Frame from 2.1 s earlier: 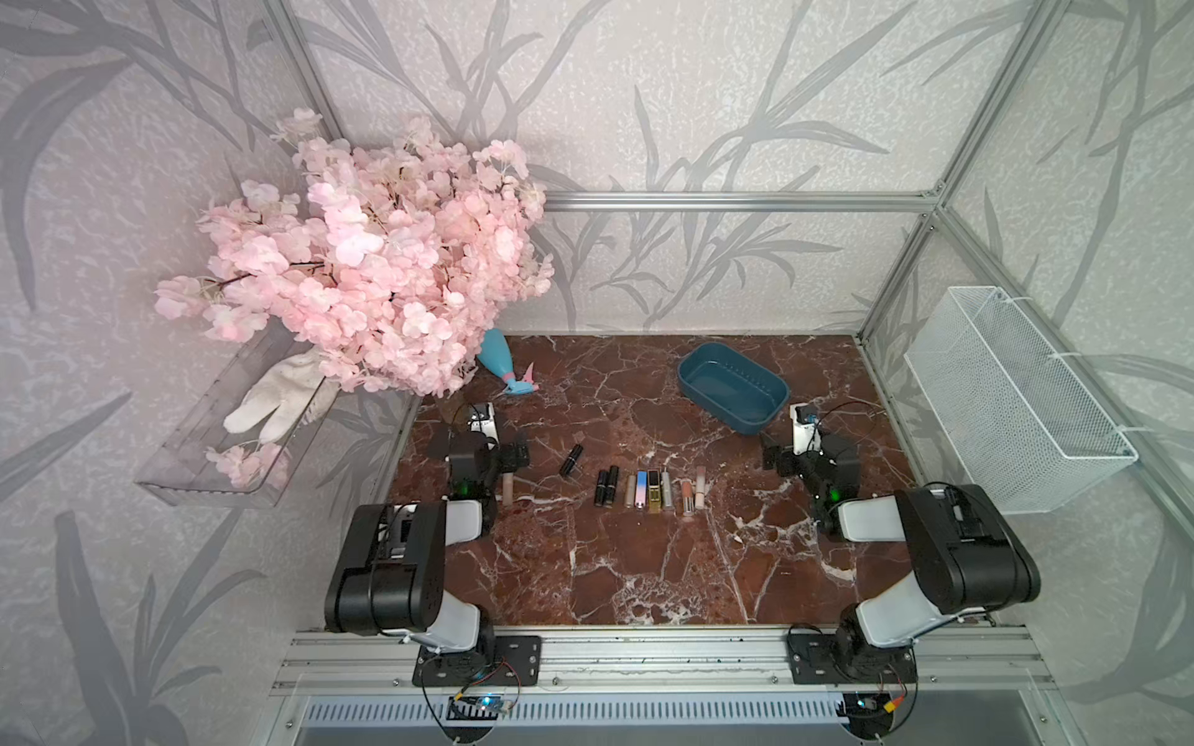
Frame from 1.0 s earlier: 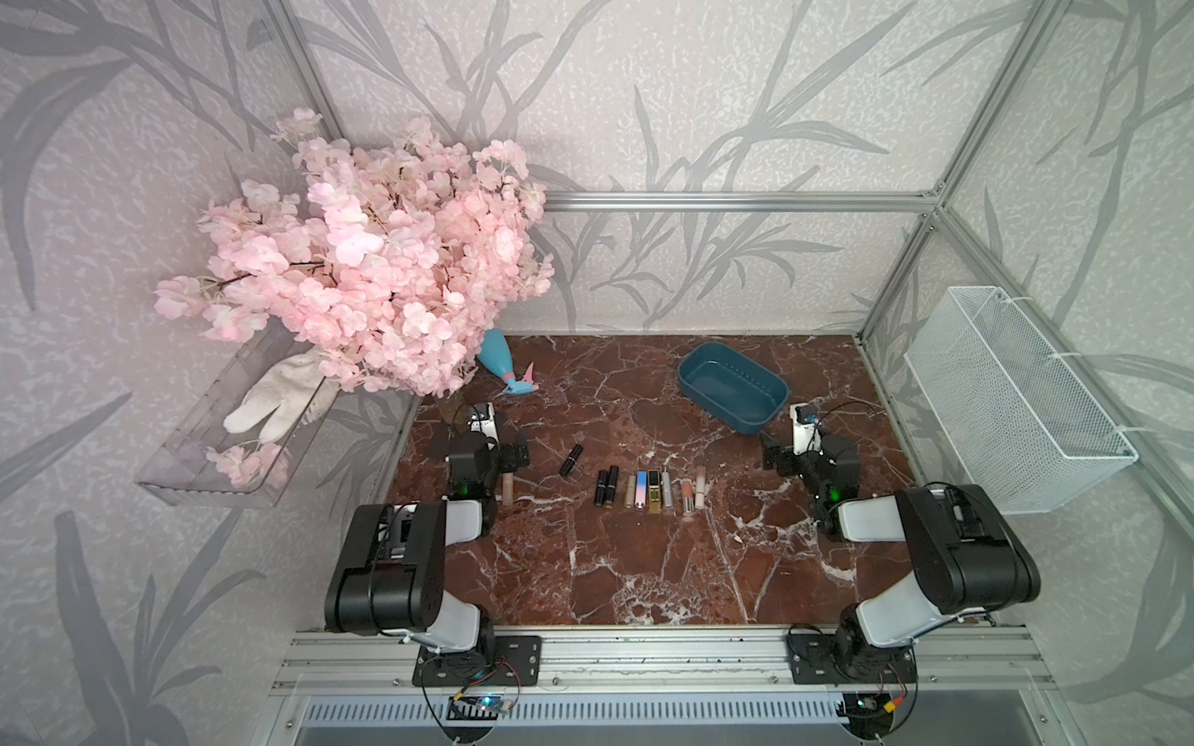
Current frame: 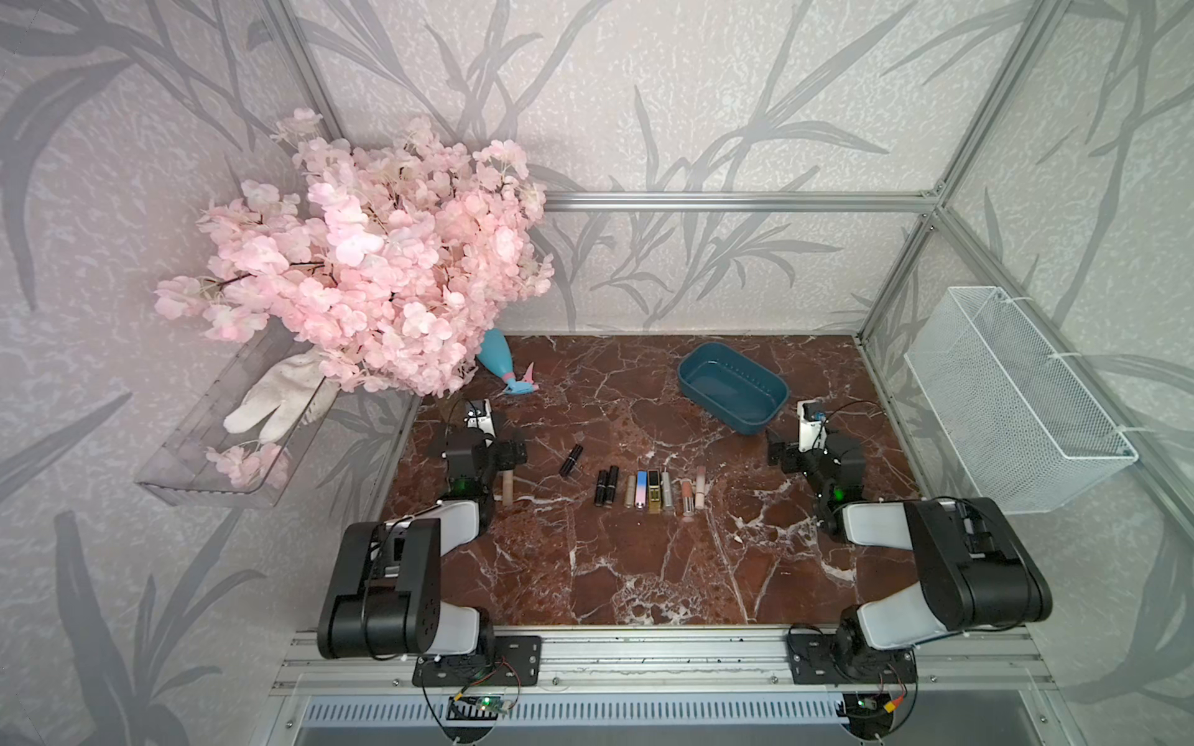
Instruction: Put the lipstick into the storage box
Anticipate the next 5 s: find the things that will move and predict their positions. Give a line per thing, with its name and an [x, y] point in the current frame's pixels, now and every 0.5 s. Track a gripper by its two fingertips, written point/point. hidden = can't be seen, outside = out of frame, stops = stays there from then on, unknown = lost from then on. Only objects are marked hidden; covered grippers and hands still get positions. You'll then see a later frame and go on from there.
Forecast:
robot's left gripper: [473, 433]/[517, 429] [464, 440]/[509, 427] [479, 464]/[521, 444] [520, 484]/[561, 468] [563, 485]/[606, 481] [590, 478]/[634, 484] [595, 471]/[637, 481] [595, 471]/[638, 482] [591, 470]/[635, 481] [585, 464]/[630, 475] [576, 470]/[621, 479]
robot's right gripper: [768, 430]/[810, 424] [792, 410]/[837, 415] [783, 418]/[825, 428] [777, 402]/[814, 418] [781, 389]/[819, 414] [782, 412]/[813, 443] [768, 416]/[796, 441] [756, 412]/[781, 432] [763, 417]/[779, 429] [769, 418]/[774, 422] [767, 416]/[769, 416]

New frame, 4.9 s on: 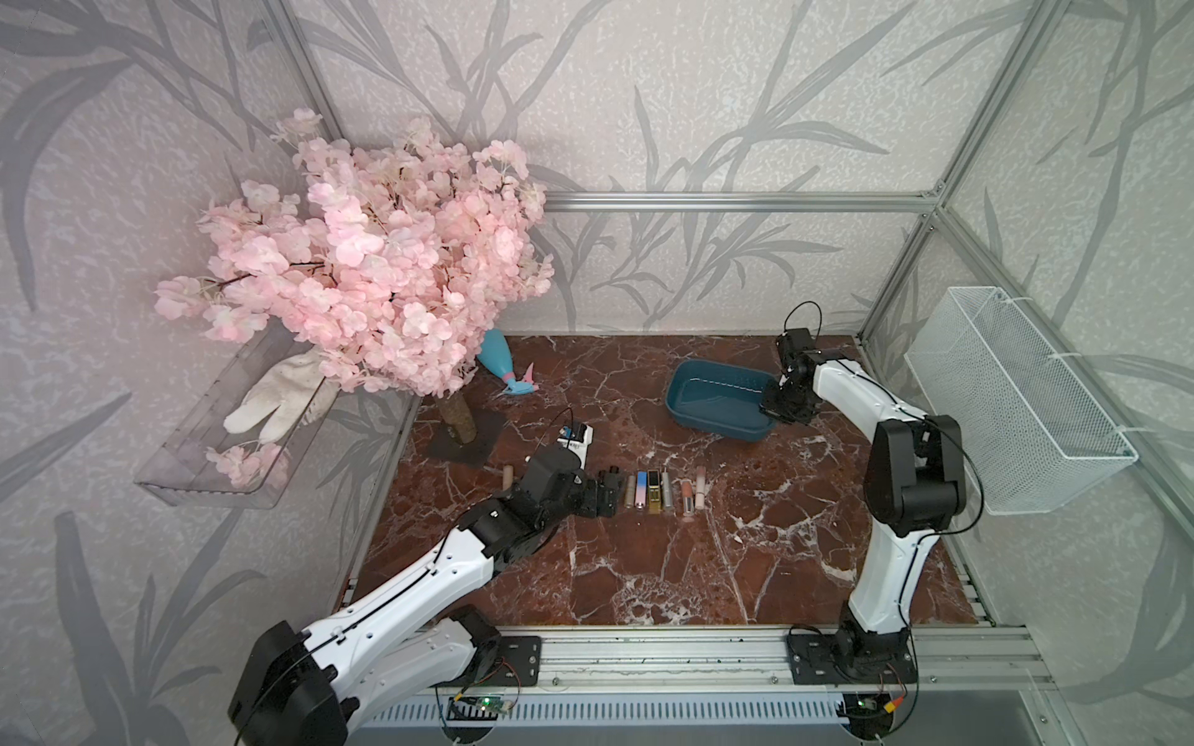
teal storage box: [722, 399] [685, 394] [644, 416] [644, 419] [645, 426] stops
robot's left gripper: [578, 470]/[623, 479] [570, 472]/[615, 481] [563, 477]/[608, 486] [560, 480]/[605, 489] [556, 483]/[602, 491] [554, 483]/[600, 491] [544, 479]/[591, 482] [484, 476]/[536, 460] [475, 494]/[523, 479] [482, 502]/[521, 490] [495, 491]/[518, 484]
robot's right gripper: [769, 416]/[771, 417] [734, 409]/[736, 410] [697, 427]/[698, 427] [695, 430]/[696, 430] [696, 437]/[698, 437] [696, 443]/[703, 444] [692, 419]/[715, 421] [704, 411]/[733, 414] [697, 439]/[727, 443] [688, 439]/[716, 443] [683, 438]/[710, 443]

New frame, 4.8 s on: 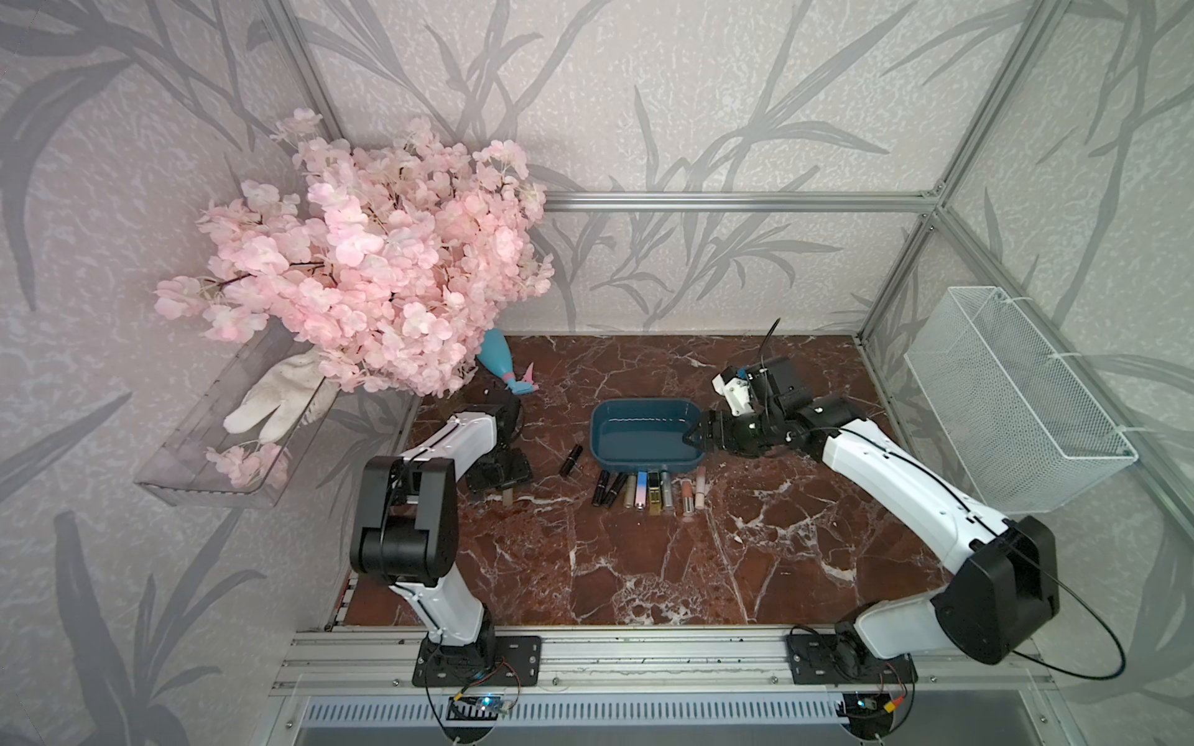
beige lipstick: [507, 487] [507, 487] [509, 487] [513, 482] [524, 483] [554, 463] [582, 433] [608, 426] [615, 430] stops
robot's left gripper: [486, 497]/[521, 486] [500, 488]/[519, 482] [507, 481]/[514, 478] [511, 481]/[517, 478] [521, 473]/[528, 469] [550, 463]/[556, 458] [584, 420]/[591, 417] [612, 409]/[619, 408] [617, 425]/[624, 425] stops

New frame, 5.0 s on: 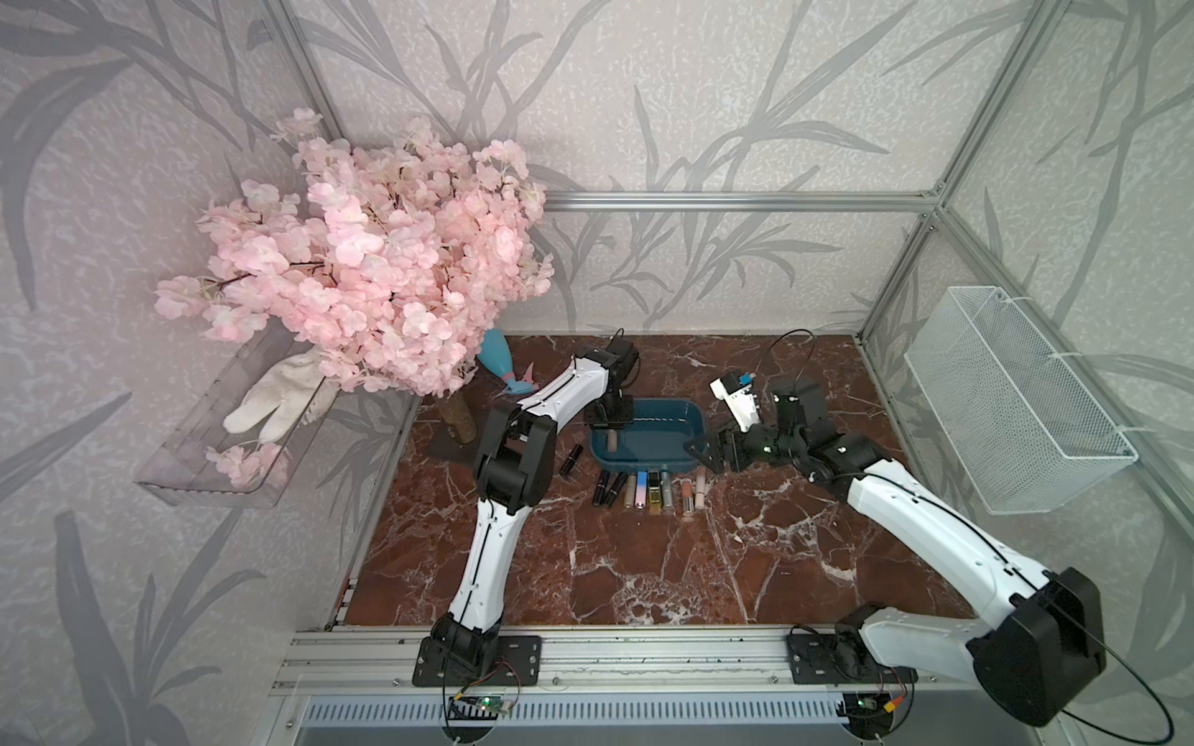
robot's left gripper: [612, 430]/[618, 430] [609, 434]/[617, 434] [603, 433]/[622, 432] [610, 408]/[630, 406] [604, 387]/[626, 385] [568, 440]/[594, 446] [537, 478]/[564, 485] [537, 482]/[561, 486] [549, 477]/[572, 480] [553, 467]/[572, 468] [558, 459]/[573, 460]
robot's right gripper: [685, 447]/[707, 433] [684, 444]/[706, 430] [684, 444]/[706, 430] [685, 441]/[708, 428] [684, 436]/[706, 424] [668, 440]/[689, 428] [654, 454]/[674, 440] stops

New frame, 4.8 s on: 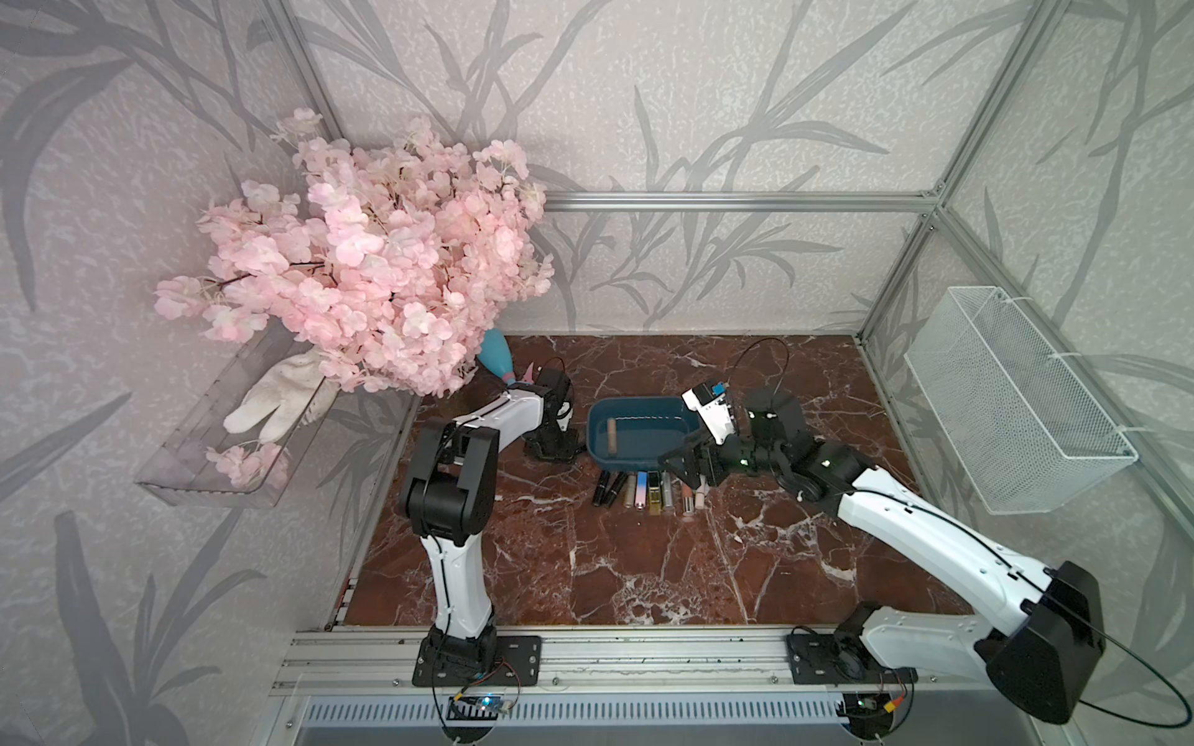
black lipstick: [571, 457] [565, 450] [560, 444] [558, 446] [551, 446] [563, 438] [601, 431] [626, 427] stops
robot's left gripper: [556, 461]/[573, 463] [555, 457]/[574, 459] [556, 447]/[573, 449] [558, 449]/[565, 449] [550, 452]/[558, 452] [558, 435]/[565, 435] [606, 430]/[613, 430] [631, 426]/[638, 425] [631, 436]/[638, 435] stops

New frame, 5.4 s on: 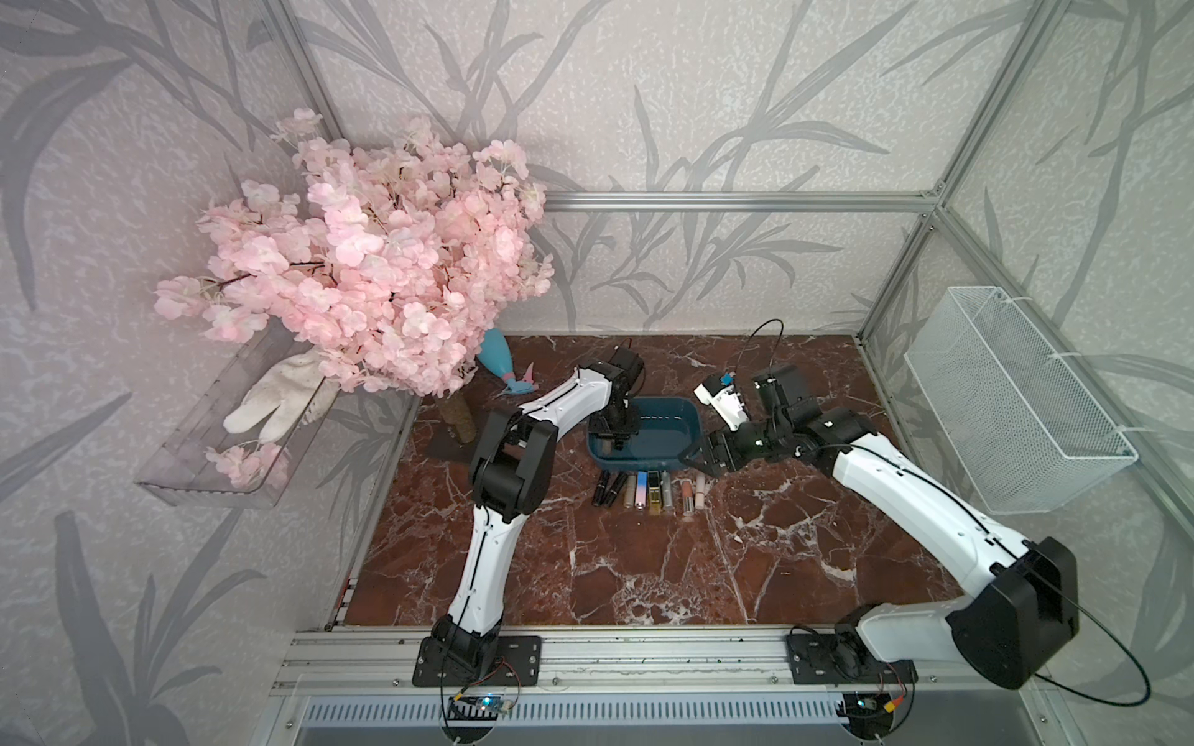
robot's left gripper: [619, 438]/[626, 438] [613, 437]/[624, 437] [614, 433]/[626, 433] [616, 405]/[629, 405] [600, 413]/[617, 413] [584, 436]/[607, 436] [564, 493]/[586, 494] [575, 502]/[595, 501] [585, 499]/[603, 498] [592, 487]/[609, 486] [591, 489]/[606, 489]
robot's right gripper: [681, 457]/[702, 444] [681, 456]/[703, 443] [681, 454]/[703, 442] [679, 447]/[701, 437] [676, 442]/[698, 434] [661, 453]/[682, 443] [650, 459]/[673, 448] [647, 462]/[670, 451] [652, 465]/[675, 453] [660, 457]/[683, 446] [664, 452]/[686, 443]

